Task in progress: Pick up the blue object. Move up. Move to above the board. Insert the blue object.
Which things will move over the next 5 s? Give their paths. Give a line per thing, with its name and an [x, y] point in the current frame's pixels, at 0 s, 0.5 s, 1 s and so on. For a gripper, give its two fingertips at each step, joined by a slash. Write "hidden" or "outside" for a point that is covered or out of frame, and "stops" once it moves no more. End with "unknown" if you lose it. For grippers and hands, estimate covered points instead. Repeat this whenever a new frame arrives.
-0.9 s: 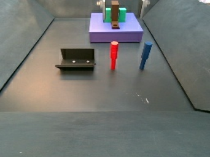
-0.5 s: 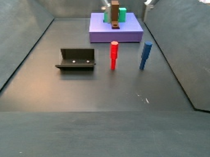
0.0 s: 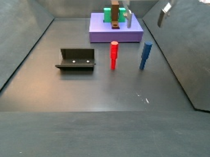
blue peg: [146, 55] [146, 55] [146, 55] [145, 55] [145, 55] [144, 55] [145, 55] [148, 48] [158, 13] [153, 1] hidden
gripper: [128, 26]/[157, 26] [132, 36]/[159, 35] [134, 44]/[160, 43] [134, 50]/[160, 48] [139, 49]/[150, 48] [137, 46]/[149, 46] [138, 47]/[149, 46] [140, 43]/[151, 42] outside outside outside

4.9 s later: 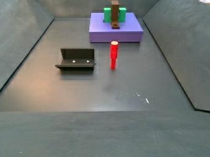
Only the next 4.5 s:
gripper: outside outside outside outside outside outside outside outside [108, 1]/[115, 1] [109, 2]/[116, 1]

